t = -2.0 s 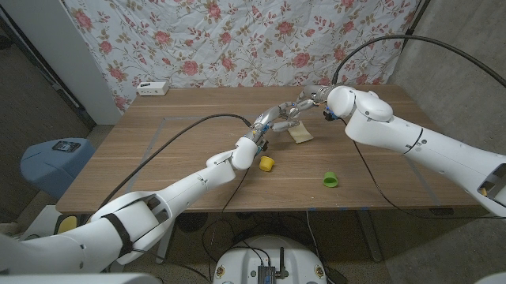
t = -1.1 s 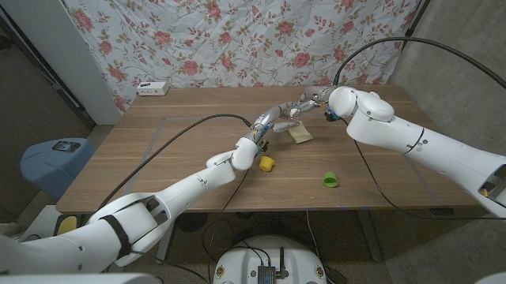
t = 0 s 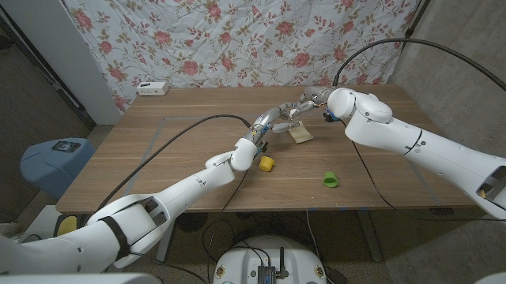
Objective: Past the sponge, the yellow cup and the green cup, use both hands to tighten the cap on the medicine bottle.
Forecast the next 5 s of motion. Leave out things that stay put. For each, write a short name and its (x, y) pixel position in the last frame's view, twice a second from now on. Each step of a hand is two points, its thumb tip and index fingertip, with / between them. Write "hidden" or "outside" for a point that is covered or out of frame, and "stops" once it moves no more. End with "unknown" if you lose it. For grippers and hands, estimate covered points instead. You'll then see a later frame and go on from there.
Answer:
robot's right hand: (293, 113) (293, 113) (294, 114) (295, 113) (295, 112) (295, 112) (295, 112) (294, 111) (294, 110) (295, 107) (295, 103)

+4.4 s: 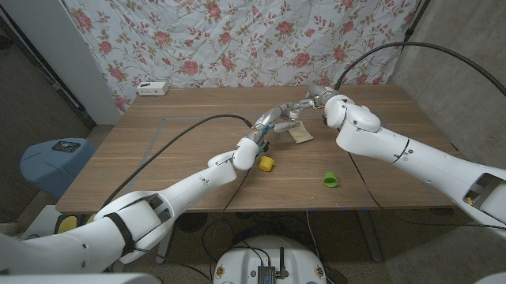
clear medicine bottle with white cap: (293, 120) (291, 119) (289, 118) (284, 117) (279, 116) (275, 116) (272, 116) (271, 118) (271, 121) (270, 126) (270, 129)
left hand: (300, 124)/(299, 104) (297, 123)/(296, 102) (294, 121)/(292, 101) (289, 120)/(287, 100) (284, 119)/(280, 99) (280, 119)/(275, 98) (277, 120)/(272, 98) (276, 122)/(270, 99) (276, 125)/(269, 103) (275, 130)/(268, 108) (275, 133)/(268, 111)
right hand: (289, 107)/(301, 105) (289, 105)/(301, 101) (289, 102)/(301, 98) (291, 99)/(297, 95) (293, 95)/(292, 92) (297, 93)/(294, 90) (303, 90)/(300, 87) (310, 88)/(307, 85) (316, 86)/(313, 83) (320, 86)/(317, 83) (322, 88)/(320, 84)

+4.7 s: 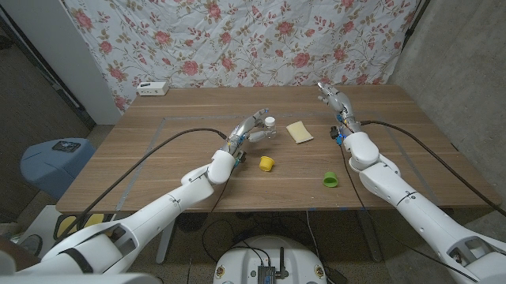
clear medicine bottle with white cap: (270, 128) (270, 130) (271, 133) (271, 135) stops
left hand: (275, 132)/(268, 110) (275, 134)/(268, 112) (276, 137)/(268, 115) (276, 139)/(268, 117) stops
right hand: (321, 87)/(319, 83) (322, 90)/(321, 84) (323, 92)/(324, 86) (324, 95)/(327, 87) (325, 97)/(330, 89) (326, 100)/(332, 91) (327, 101)/(334, 93) stops

